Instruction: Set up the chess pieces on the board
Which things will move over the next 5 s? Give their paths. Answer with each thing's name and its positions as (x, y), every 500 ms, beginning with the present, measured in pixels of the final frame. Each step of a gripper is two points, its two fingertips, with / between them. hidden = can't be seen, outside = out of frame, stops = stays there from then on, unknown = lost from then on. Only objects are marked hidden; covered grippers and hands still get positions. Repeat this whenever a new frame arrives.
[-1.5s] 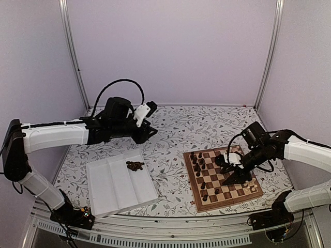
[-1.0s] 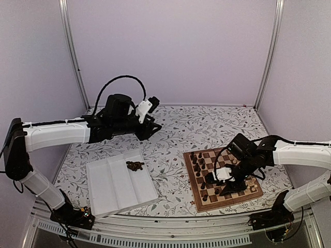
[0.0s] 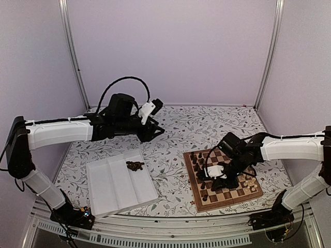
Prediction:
dark chess pawn: (214, 188) (210, 182) (207, 176) (205, 173) stops
dark chess piece: (131, 166) (131, 166) (131, 166) (131, 166) (131, 166) (131, 166) (131, 166) (132, 170) (134, 178) stops
small dark chess pieces: (138, 167) (138, 167) (138, 167) (138, 167) (138, 167) (138, 167) (138, 167) (137, 170) (138, 177) stops
robot's left gripper: (158, 125)/(164, 131) (159, 127)/(165, 134) (161, 130)/(166, 137) (161, 131)/(166, 139) (147, 136)/(154, 142) (136, 156)/(143, 160) (134, 160)/(138, 164) (140, 163)/(142, 166) (135, 168)/(139, 172) (137, 169)/(138, 170) (140, 162)/(141, 163)
robot's right gripper: (213, 189)/(213, 187) (207, 177)/(206, 175) (206, 173)/(206, 171) (206, 174)/(206, 168) (224, 149)/(226, 142) (221, 158)/(223, 151) (221, 159)/(222, 152) (221, 160)/(222, 153) (220, 162)/(221, 155) stops

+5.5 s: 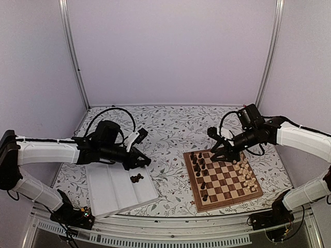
dark chess pawn: (148, 162) (180, 180) (193, 182) (200, 181) (199, 182) (196, 185) (199, 185) (203, 185) stops
robot's left gripper: (149, 161)/(150, 162) (178, 178)/(179, 179) (193, 182)/(193, 183) (199, 180)/(199, 182) (199, 181)/(199, 183) (196, 182)/(197, 186) (195, 181)/(196, 187) (199, 180)/(200, 186) (200, 180)/(201, 185) (195, 180)/(196, 184) (188, 176)/(190, 180)
robot's right gripper: (211, 160)/(211, 152) (216, 153)/(218, 145) (222, 151)/(224, 144) (223, 150)/(225, 143) (223, 150)/(225, 143) (223, 151)/(225, 144) (222, 153)/(224, 146) (222, 153)/(224, 146) (222, 153)/(224, 146) (222, 154)/(223, 147) (214, 178)/(214, 172)

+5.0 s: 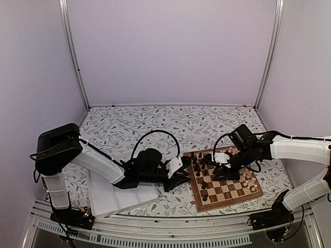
dark chess pawn: (205, 185) (205, 185) (204, 184) (205, 183) (210, 177) (224, 170) (232, 173) stops
robot's left gripper: (188, 175)/(190, 179) (182, 167)/(185, 172) (181, 168)/(183, 173) (181, 168)/(183, 173) (181, 168)/(183, 173) (177, 163)/(180, 169) (173, 165)/(176, 171) stops
robot's right gripper: (214, 179)/(214, 173) (210, 189)/(209, 182) (206, 187)/(205, 182) (206, 184)/(206, 182) (213, 179)/(213, 177) (226, 169)/(226, 167) (238, 172)/(238, 170) (238, 172)/(238, 170) (240, 173)/(239, 170) (237, 175)/(235, 169) (232, 166)/(231, 158)

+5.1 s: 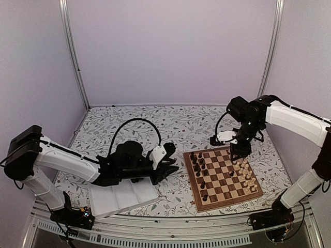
dark chess pawn: (232, 174) (232, 174) (232, 174) (232, 174) (221, 175) (210, 177) stops
robot's left gripper: (175, 162)/(178, 168) (175, 143)/(180, 150) (176, 146)/(181, 154) (176, 147)/(181, 155) (172, 151)/(177, 158) (163, 145)/(168, 152) (162, 145)/(168, 152) (162, 146)/(168, 152) (138, 154)/(145, 158) (133, 171)/(140, 175) (133, 176)/(138, 180)
robot's right gripper: (232, 160)/(232, 152) (228, 171)/(230, 165) (229, 172)/(231, 165) (232, 174)/(232, 172) (219, 171)/(220, 169) (209, 178)/(209, 177) (206, 179)/(206, 177) (207, 180)/(207, 175) (216, 167)/(217, 161) (217, 172)/(218, 166) (218, 174)/(218, 167)

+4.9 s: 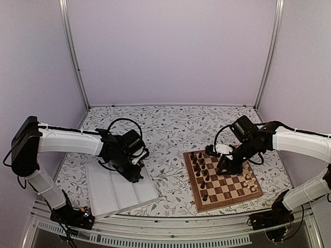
dark chess piece: (133, 179) (135, 177) (160, 167) (198, 175) (202, 187) (203, 190) stops
robot's left gripper: (132, 175)/(138, 179) (135, 176)/(137, 177) (153, 163)/(155, 165) (197, 171)/(198, 174) (208, 184)/(208, 187) (206, 187)/(207, 190) (206, 189)/(207, 191) (206, 189)/(207, 192) (206, 188)/(207, 192) (206, 187)/(207, 194) (207, 169)/(209, 180)
robot's right gripper: (218, 174)/(218, 167) (217, 173)/(218, 167) (219, 170)/(220, 164) (224, 157)/(227, 151) (224, 156)/(227, 150) (224, 157)/(227, 150) (224, 157)/(227, 150) (224, 157)/(227, 151) (224, 157)/(227, 151) (224, 157)/(227, 151) (225, 155)/(228, 148)

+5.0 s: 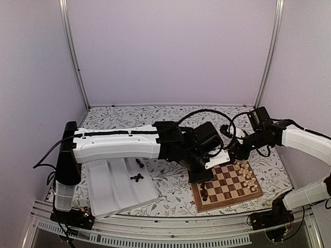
tall dark chess piece: (140, 163) (140, 163) (140, 163) (139, 163) (138, 165) (137, 167) (138, 160) (156, 150) (180, 148) (180, 146) (184, 145)
robot's left gripper: (207, 169)/(209, 180) (155, 149)/(161, 156) (135, 157)/(142, 161) (131, 158)/(138, 160) (136, 162)/(143, 163) (135, 169)/(142, 171) (135, 168)/(138, 169) (154, 147)/(157, 149) (177, 151)/(179, 154) (178, 147)/(180, 150) (166, 139)/(177, 152)
robot's right gripper: (225, 155)/(228, 148) (220, 137)/(221, 129) (204, 147)/(204, 140) (206, 150)/(207, 143) (207, 153)/(208, 145) (207, 152)/(208, 145) (207, 151)/(208, 144) (191, 131)/(191, 124) (180, 140)/(178, 135) (179, 143)/(178, 140) (186, 142)/(186, 140)

